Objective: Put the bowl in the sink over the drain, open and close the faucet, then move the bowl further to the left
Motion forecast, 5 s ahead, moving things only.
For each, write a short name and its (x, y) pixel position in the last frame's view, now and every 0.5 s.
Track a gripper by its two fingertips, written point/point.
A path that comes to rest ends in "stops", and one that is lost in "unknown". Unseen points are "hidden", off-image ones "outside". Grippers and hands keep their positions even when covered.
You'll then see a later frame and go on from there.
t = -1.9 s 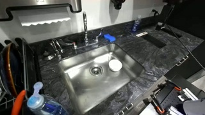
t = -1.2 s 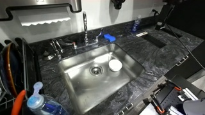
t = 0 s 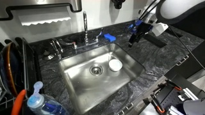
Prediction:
gripper: (137, 42)/(131, 47) (128, 50)/(121, 54) (126, 52)/(120, 56) (120, 58)/(113, 63) (117, 63)/(109, 67) (117, 66)/(108, 69) (117, 64)/(108, 67) (116, 64)/(107, 67) (117, 62)/(108, 65) stops

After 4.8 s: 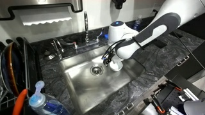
gripper: (116, 62)/(108, 66) (116, 62)/(108, 66) (115, 63)/(106, 67) (115, 63)/(106, 66) (115, 63)/(106, 66) (115, 60)/(106, 63) (123, 42)/(113, 43) (120, 49)/(111, 51) (115, 55)/(107, 57) (117, 60)/(108, 62) (117, 63)/(109, 66)

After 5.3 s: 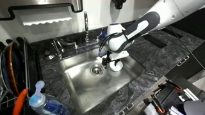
white bowl: (116, 65) (116, 65) (115, 65) (114, 64) (111, 63) (107, 65) (102, 66) (99, 68) (98, 69) stops
gripper: (115, 65)/(106, 68) (114, 65)/(106, 68) (113, 66)/(107, 68) (110, 66)/(108, 67) (108, 64)/(107, 65) (103, 67)/(102, 67) (99, 69)/(98, 69) (95, 71)/(95, 72) (93, 72)/(93, 72) (93, 68)/(91, 73) (94, 65)/(89, 74)

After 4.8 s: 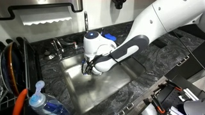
gripper: (94, 67)/(90, 73) (93, 65)/(89, 74) (94, 62)/(89, 70) (103, 57)/(96, 64) (108, 53)/(100, 58) (109, 49)/(101, 53) (109, 49)/(101, 52) (107, 40)/(100, 44) (104, 37)/(101, 43) (103, 36)/(103, 43) (103, 36)/(104, 43)

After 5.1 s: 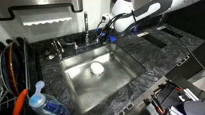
gripper: (103, 36)/(103, 43) (101, 31)/(103, 39) (100, 29)/(103, 38) (101, 30)/(105, 38) (98, 32)/(103, 40) (99, 30)/(105, 38) (100, 30)/(105, 37) (100, 32)/(103, 35) (101, 33)/(102, 34) (101, 33)/(102, 34) (102, 34)/(103, 35)

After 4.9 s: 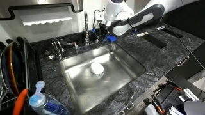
gripper: (102, 34)/(103, 35) (103, 34)/(103, 35) (100, 34)/(101, 35) (99, 33)/(100, 35) (103, 29)/(105, 35) (103, 27)/(107, 35) (105, 30)/(107, 35) (106, 31)/(107, 32) stops

